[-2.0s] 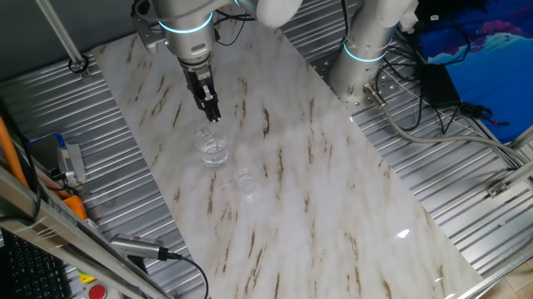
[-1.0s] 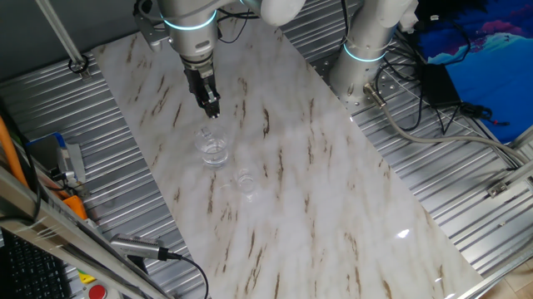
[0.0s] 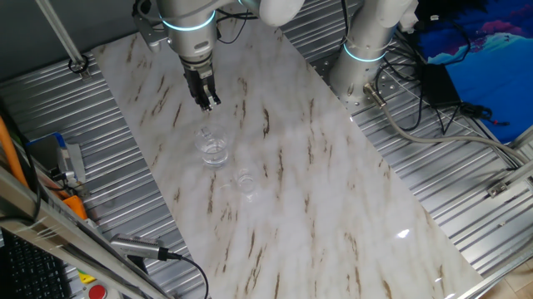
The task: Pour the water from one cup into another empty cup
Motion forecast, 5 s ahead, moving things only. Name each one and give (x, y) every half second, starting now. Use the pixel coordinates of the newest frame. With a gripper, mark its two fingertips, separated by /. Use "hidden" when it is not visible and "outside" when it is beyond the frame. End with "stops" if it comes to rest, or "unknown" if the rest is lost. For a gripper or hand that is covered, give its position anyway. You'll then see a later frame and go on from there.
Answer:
gripper: (206, 111)/(206, 111) (207, 111)/(207, 111) (207, 110)/(207, 110) (208, 109)/(208, 109) (206, 109)/(206, 109) (201, 111)/(201, 111) (197, 118)/(194, 118) (207, 120)/(190, 124) (226, 120)/(190, 126) stops

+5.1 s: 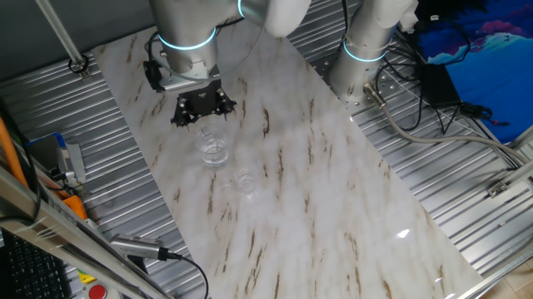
gripper: (226, 118)/(189, 129) (228, 122)/(192, 134) (232, 125)/(197, 137) (234, 129)/(199, 141) (234, 130)/(200, 142) (234, 130)/(200, 142) (233, 128)/(199, 140) (228, 129)/(194, 143) stops

